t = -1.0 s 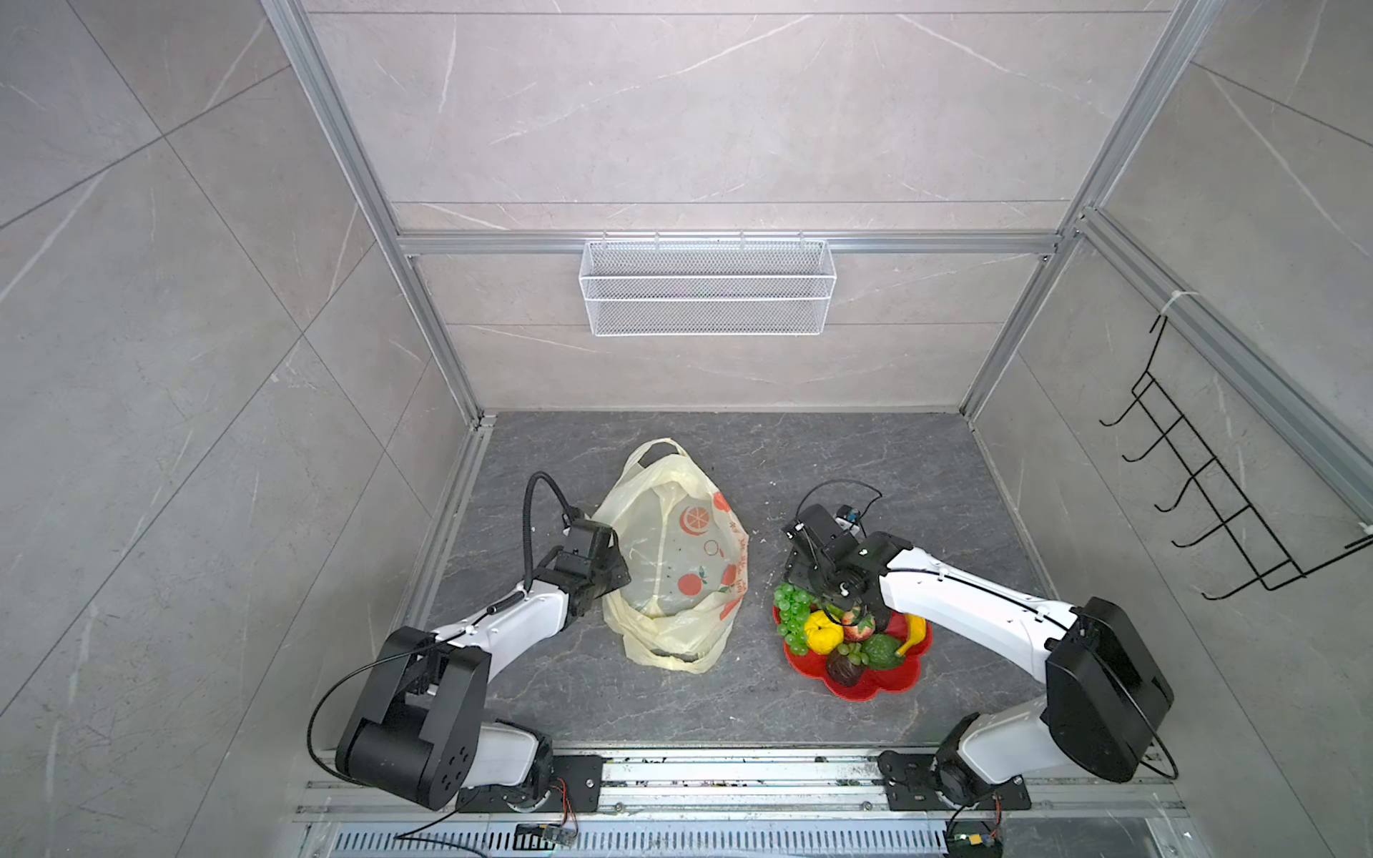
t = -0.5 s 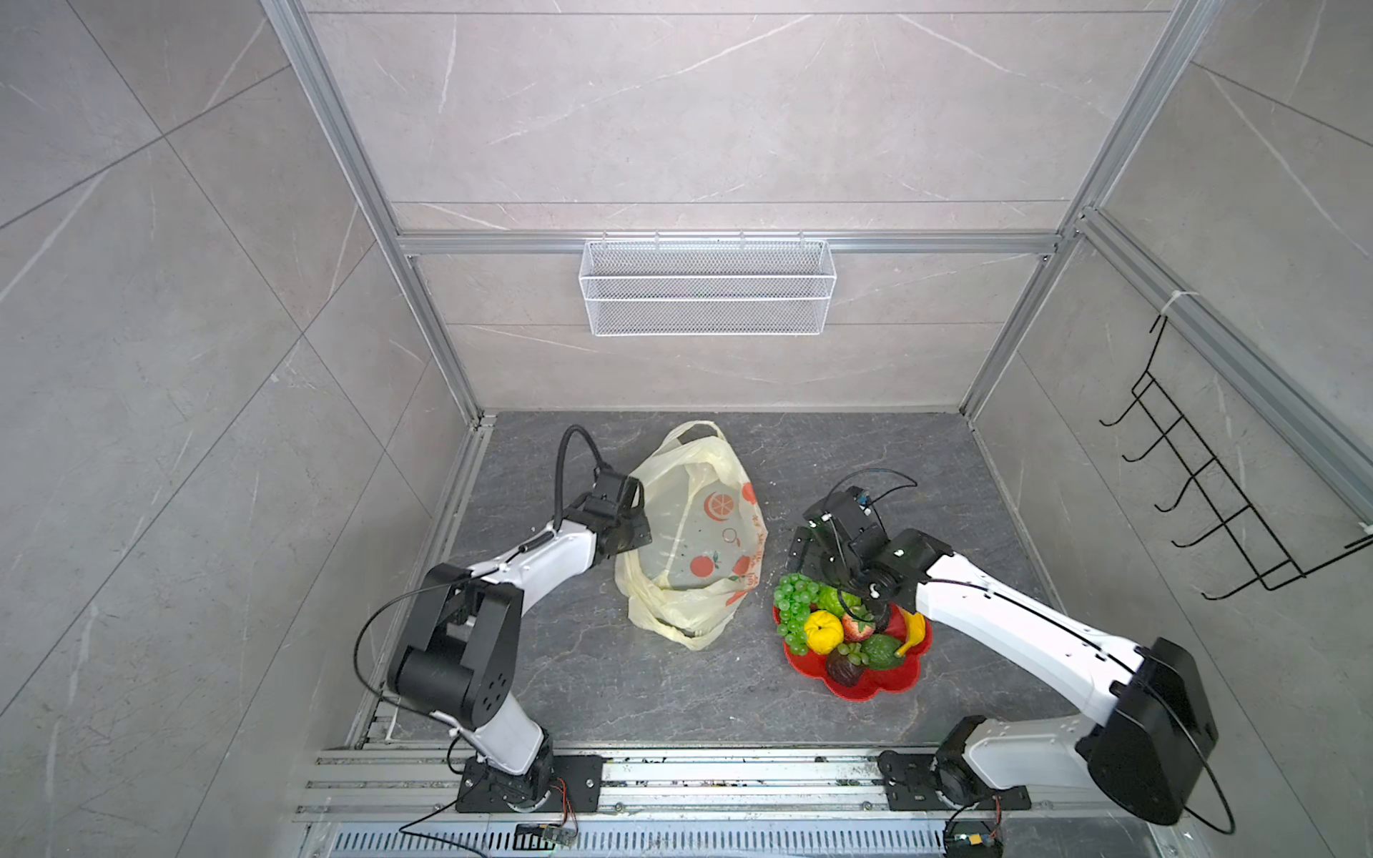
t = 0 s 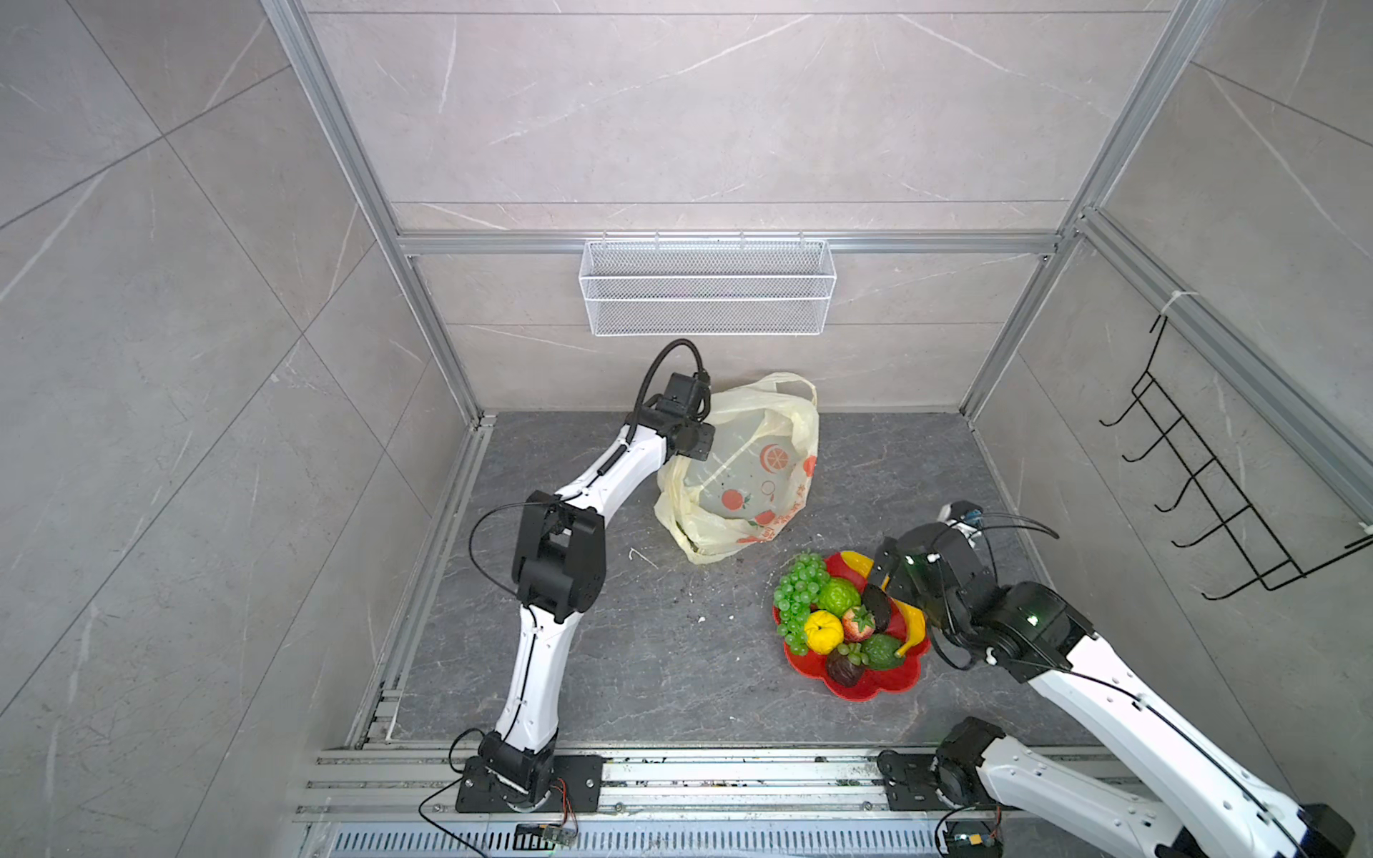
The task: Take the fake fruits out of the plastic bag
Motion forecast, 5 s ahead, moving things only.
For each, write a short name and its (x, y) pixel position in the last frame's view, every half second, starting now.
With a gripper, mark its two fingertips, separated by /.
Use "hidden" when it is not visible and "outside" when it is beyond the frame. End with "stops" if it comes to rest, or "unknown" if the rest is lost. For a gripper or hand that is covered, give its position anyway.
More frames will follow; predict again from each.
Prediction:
pale yellow plastic bag: (738, 470) (753, 471) (757, 470) (757, 470) (768, 458) (750, 449) (731, 448) stops
red bowl of fake fruit: (852, 624) (852, 624) (852, 624) (852, 624) (852, 624) (852, 624) (852, 624) (852, 624) (848, 623) (828, 614) (796, 601)
left gripper: (710, 453)/(710, 444) (727, 453)/(735, 432) (713, 485)/(720, 453) (708, 530)/(711, 493) (710, 515)/(713, 494) (696, 506)/(702, 495) (734, 587)/(740, 564) (774, 658)/(781, 626) (770, 664)/(778, 631) (740, 649)/(744, 616) (694, 634)/(696, 601)
right gripper: (865, 594)/(880, 616) (892, 606)/(905, 622) (916, 597)/(932, 619) (922, 594)/(941, 619) (923, 594)/(942, 620) (921, 593)/(941, 619) (918, 590)/(937, 617) (913, 586)/(932, 616) (902, 583)/(922, 614) (871, 582)/(895, 608) (831, 573)/(854, 599)

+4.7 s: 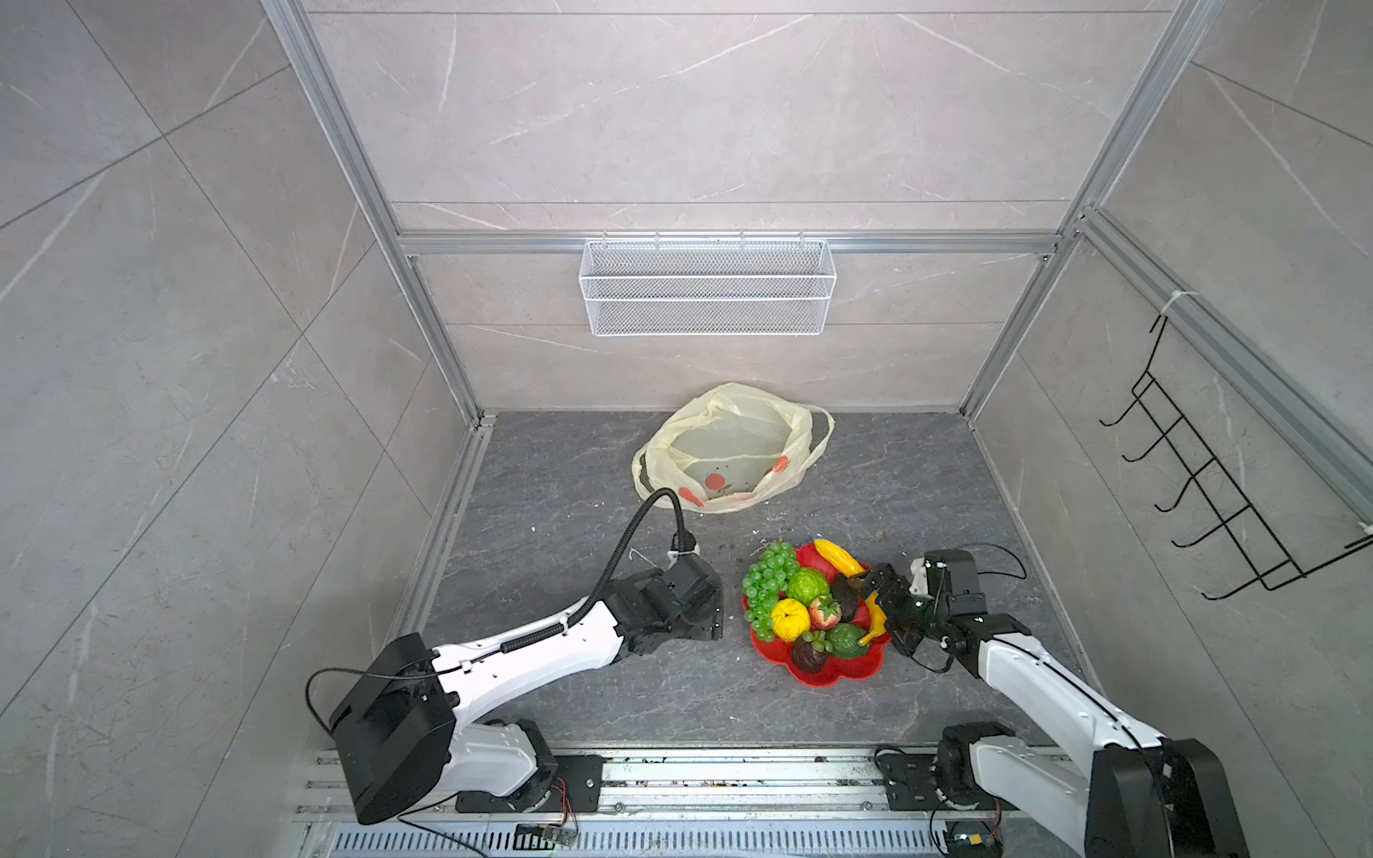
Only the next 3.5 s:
red bowl of fake fruit: (817, 609) (778, 594) (747, 583) stops
left gripper: (719, 639)/(721, 605) (673, 630)/(673, 597) (649, 622)/(647, 592) (633, 589)/(633, 562) (597, 583)/(595, 558) (576, 577)/(573, 552) stops
right gripper: (856, 581)/(880, 607) (809, 566)/(832, 592) (777, 552)/(801, 575) (820, 535)/(837, 554) (863, 542)/(878, 560) (881, 550)/(896, 566) (870, 552)/(885, 567) (869, 551)/(884, 566)

